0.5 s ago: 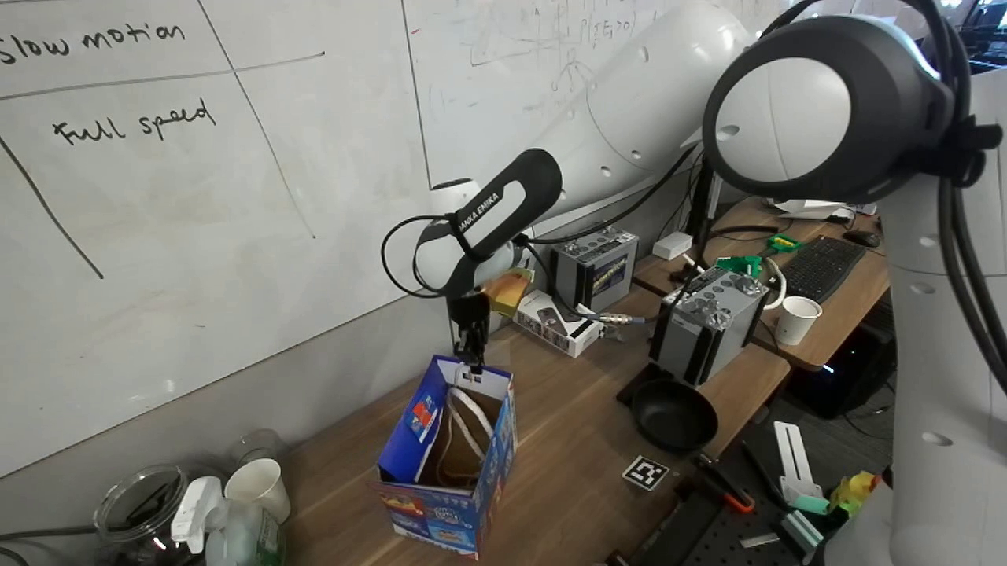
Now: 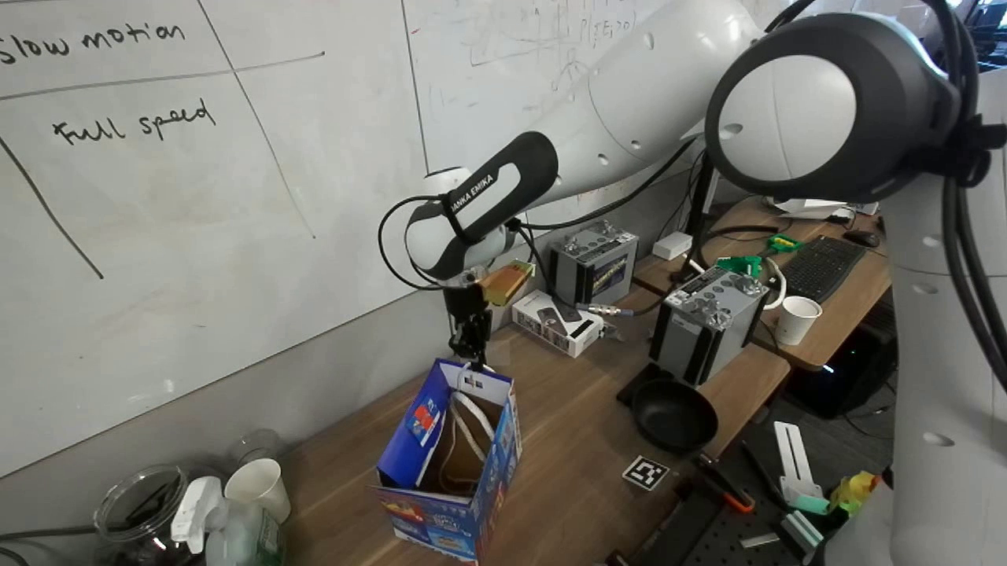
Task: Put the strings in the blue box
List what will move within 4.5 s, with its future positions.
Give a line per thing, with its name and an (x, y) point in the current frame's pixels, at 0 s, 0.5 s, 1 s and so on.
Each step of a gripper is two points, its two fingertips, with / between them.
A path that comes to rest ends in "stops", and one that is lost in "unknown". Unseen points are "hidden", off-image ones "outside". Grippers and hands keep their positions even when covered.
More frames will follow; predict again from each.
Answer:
gripper: (481, 367)/(480, 368) (479, 367)/(478, 369) (468, 381)/(467, 382) (438, 402)/(437, 403) (429, 415)/(427, 416) (460, 372)/(458, 374) (509, 281)/(503, 286) (603, 207)/(577, 228) (677, 201)/(643, 230) (709, 236)/(672, 268)

